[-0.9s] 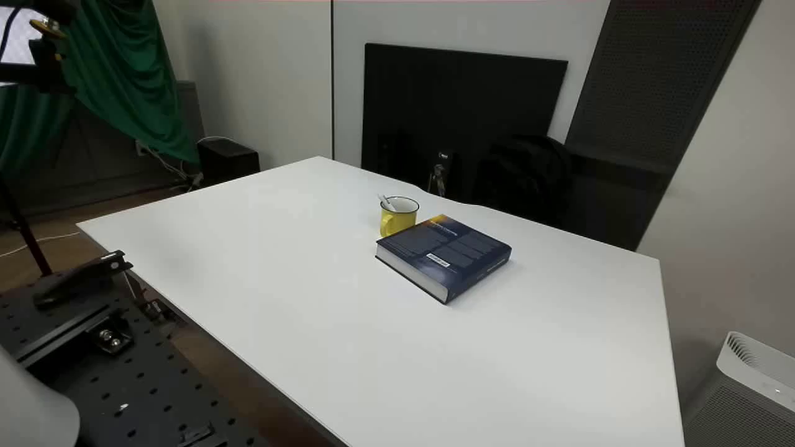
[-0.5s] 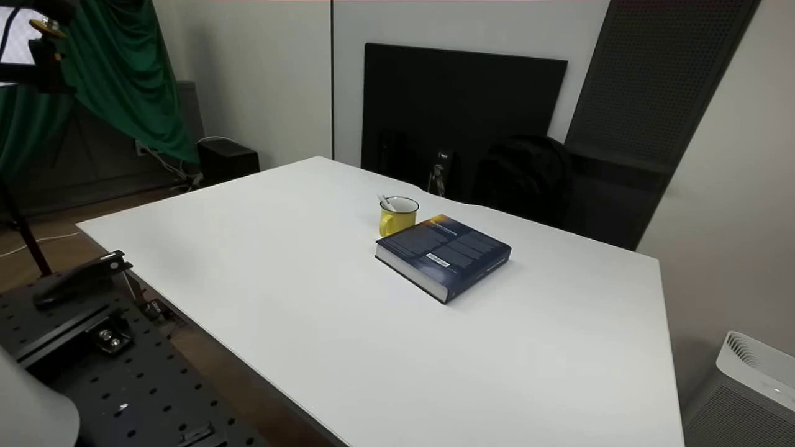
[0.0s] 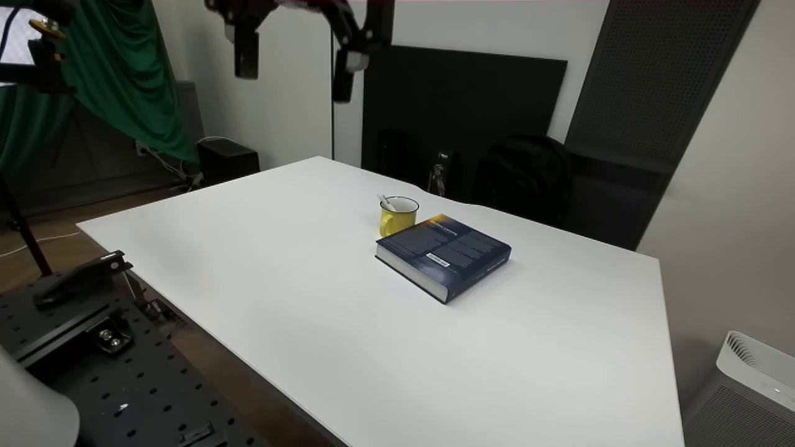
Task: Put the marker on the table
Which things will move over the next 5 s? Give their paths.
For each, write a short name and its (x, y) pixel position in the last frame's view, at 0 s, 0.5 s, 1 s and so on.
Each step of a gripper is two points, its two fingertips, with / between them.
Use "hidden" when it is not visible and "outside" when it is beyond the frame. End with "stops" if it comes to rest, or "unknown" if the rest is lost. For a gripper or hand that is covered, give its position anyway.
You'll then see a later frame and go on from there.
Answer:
gripper: (345, 96)/(258, 75) (334, 157)/(267, 151) (331, 215)/(277, 213) (374, 209)/(330, 209) (408, 199)/(368, 199) (402, 188)/(367, 191) (393, 186)/(359, 191) (394, 187)/(359, 192) (399, 184)/(365, 192) (406, 179)/(374, 189) (406, 182)/(375, 193)

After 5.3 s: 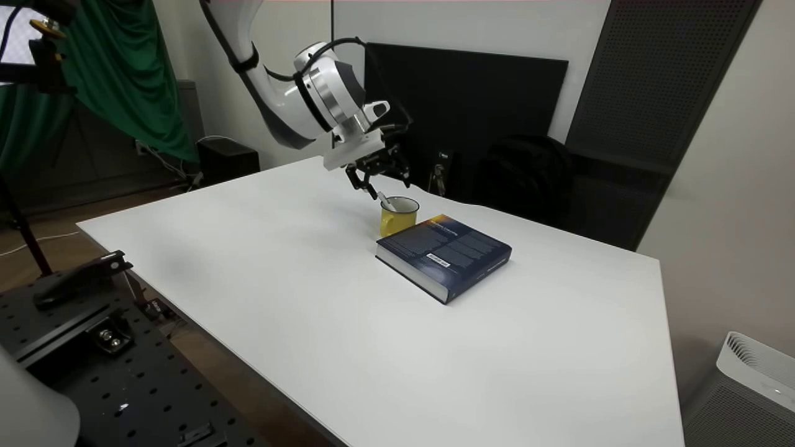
white marker with blue cap: (394, 210) (396, 209) (398, 208) (403, 186) (403, 162) (371, 144) (314, 148) (290, 161) (277, 181) (275, 194) (271, 202)
gripper: (407, 184)/(377, 196) (401, 191)/(386, 197) (398, 198)/(392, 200) (409, 180)/(403, 182) (408, 149)/(402, 150) (375, 135)/(369, 134) (316, 143)/(310, 141) (295, 158)/(289, 157) (282, 179)/(276, 178) (276, 194)/(270, 193) (267, 217)/(257, 215)

